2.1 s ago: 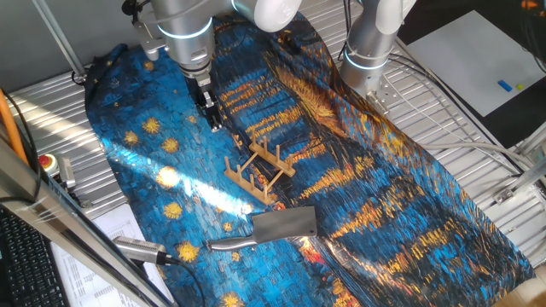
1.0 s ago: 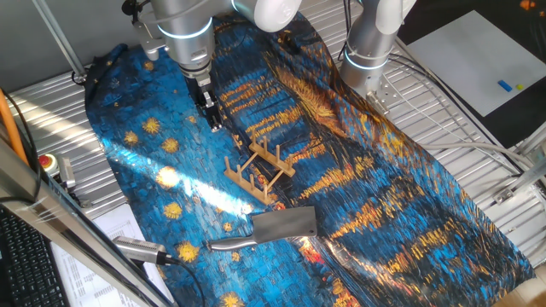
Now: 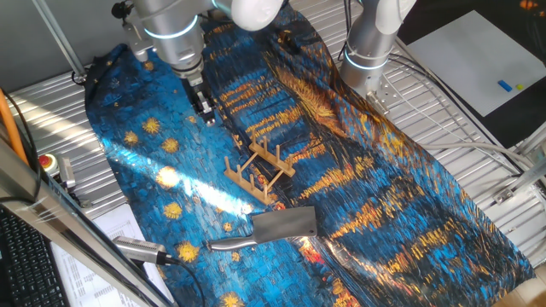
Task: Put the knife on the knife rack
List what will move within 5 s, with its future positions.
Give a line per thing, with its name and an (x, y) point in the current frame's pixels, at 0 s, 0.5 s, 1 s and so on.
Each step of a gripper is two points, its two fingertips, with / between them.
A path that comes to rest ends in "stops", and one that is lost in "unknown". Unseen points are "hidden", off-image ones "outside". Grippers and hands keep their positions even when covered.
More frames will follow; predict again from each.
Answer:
gripper: (211, 124)/(206, 113) (208, 120)/(208, 120) (208, 121)/(208, 121) (214, 137)/(214, 137) (218, 157)/(218, 157) (215, 167)/(215, 167) (210, 181)/(210, 181) (208, 186)/(208, 186) (206, 185)/(206, 185) (207, 183)/(207, 183) (218, 197)/(218, 197)

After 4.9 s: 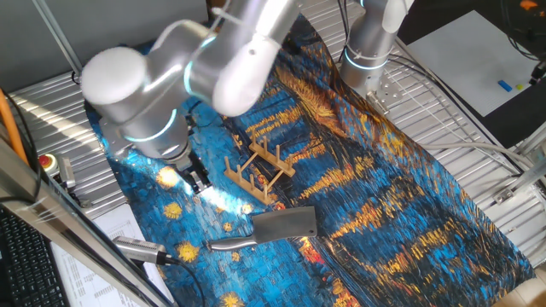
small pink block: (531, 84) (520, 81) (510, 78) stops
gripper: (207, 186)/(207, 186) (228, 209)/(226, 206) (235, 218)/(233, 211) (237, 219)/(232, 208) (237, 226)/(231, 212) (242, 233)/(237, 219) (242, 233)/(238, 219) (245, 234)/(240, 221) (247, 239)/(244, 225) stops

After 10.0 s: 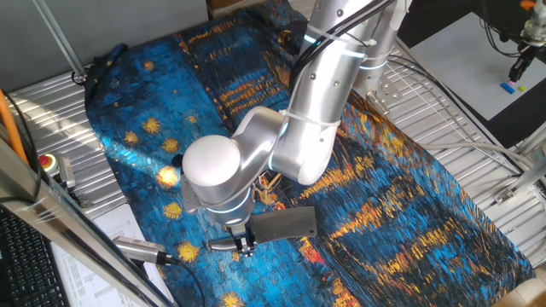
steel cleaver knife: (271, 228) (271, 228) (271, 228) (271, 228) (271, 228) (271, 228) (271, 228) (271, 227) (270, 227) (267, 222) (262, 218)
gripper: (250, 249)/(247, 235) (250, 249)/(247, 236) (250, 249)/(247, 235) (251, 249)/(248, 236) (251, 249)/(248, 235) (251, 249)/(248, 235) (251, 249)/(248, 235) (251, 246)/(249, 237) (250, 246)/(248, 238) (247, 242)/(245, 235) (242, 239)/(239, 231)

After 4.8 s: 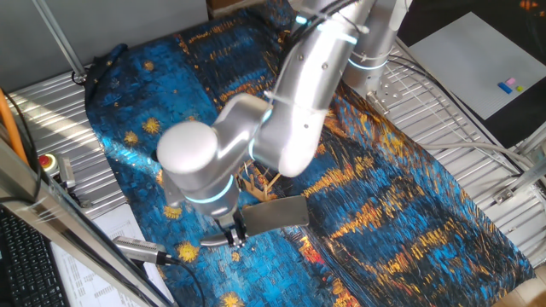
steel cleaver knife: (264, 219) (259, 216) (255, 211) (253, 205) (250, 199) (247, 191) (245, 185) (249, 179) (251, 178) stops
gripper: (242, 240)/(240, 232) (237, 238)/(235, 231) (234, 234)/(231, 227) (233, 232)/(229, 225) (233, 226)/(229, 220) (233, 219)/(228, 214) (234, 212)/(228, 208) (240, 204)/(234, 201) (244, 200)/(239, 197) stops

